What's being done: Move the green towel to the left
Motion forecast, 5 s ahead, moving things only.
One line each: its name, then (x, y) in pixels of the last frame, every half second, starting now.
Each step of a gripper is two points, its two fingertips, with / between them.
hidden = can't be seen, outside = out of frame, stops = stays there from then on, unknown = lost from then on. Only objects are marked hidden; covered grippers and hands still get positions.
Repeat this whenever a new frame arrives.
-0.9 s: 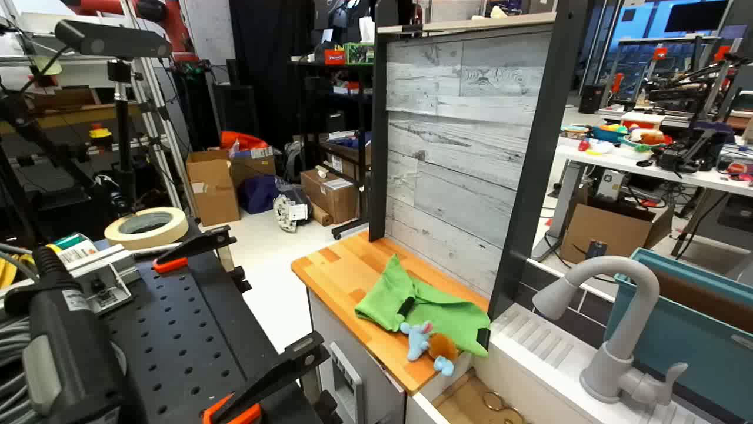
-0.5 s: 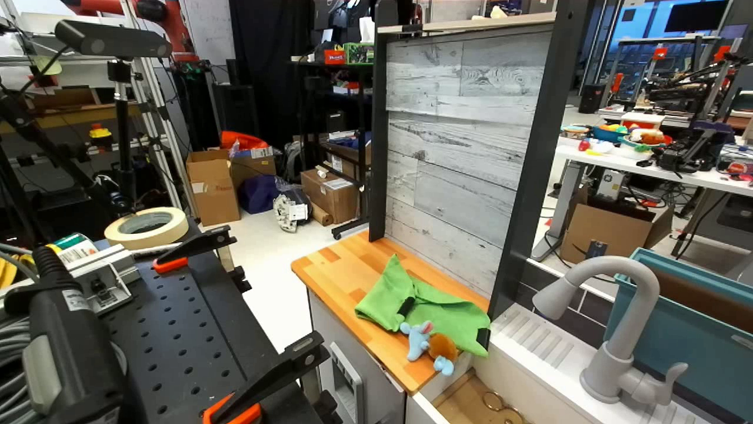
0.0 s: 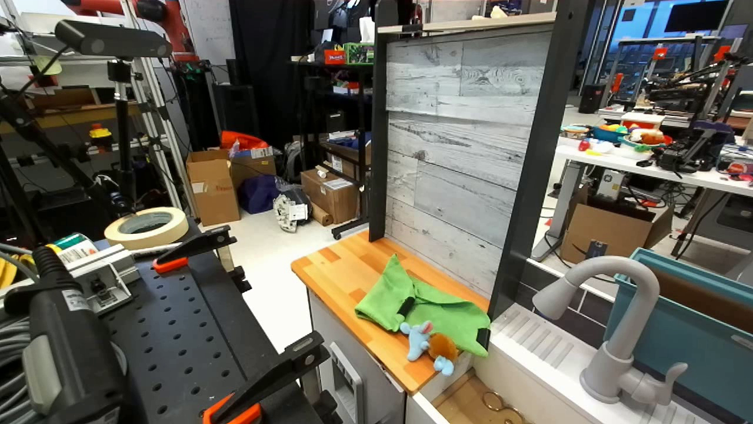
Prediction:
green towel: (421, 309) (421, 309) (421, 309) (421, 309) (421, 309) (421, 309) (418, 308) (414, 307) (409, 305) (375, 288) (351, 272)
gripper: outside (415, 80)/(359, 90) (430, 199)/(381, 192) (429, 283)/(384, 267) (438, 305)/(394, 288) (447, 292)/(403, 277) (438, 301)/(395, 284) (438, 321)/(398, 302) (428, 330)/(388, 312) (389, 308)/(349, 302) (356, 283)/(319, 282)

